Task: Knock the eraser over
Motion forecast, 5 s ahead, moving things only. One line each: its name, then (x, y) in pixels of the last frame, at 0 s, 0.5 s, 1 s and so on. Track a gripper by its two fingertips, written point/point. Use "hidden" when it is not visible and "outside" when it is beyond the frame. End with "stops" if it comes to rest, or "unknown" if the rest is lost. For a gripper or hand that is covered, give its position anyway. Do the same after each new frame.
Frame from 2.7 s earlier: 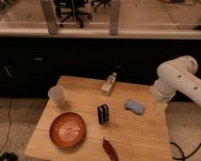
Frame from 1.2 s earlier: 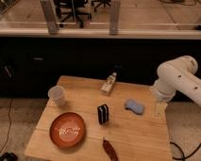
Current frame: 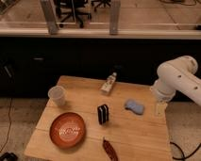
robot's right gripper: (156, 117)/(149, 95) (156, 117)/(149, 95) (156, 117)/(149, 95) (156, 117)/(149, 95) (150, 118)/(144, 95) (146, 119)/(139, 96) (142, 118)/(136, 96) (139, 118)/(134, 96) (136, 118)/(131, 97) (133, 119)/(128, 97) (130, 118)/(126, 99)

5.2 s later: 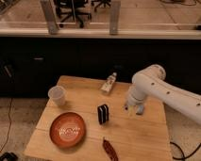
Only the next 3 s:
robot's right gripper: (129, 118)/(125, 101) (125, 116)/(124, 108) (122, 114)/(121, 112) (117, 115)/(116, 112) (111, 115)/(111, 112) (108, 114)/(108, 111) (107, 113)/(106, 111)

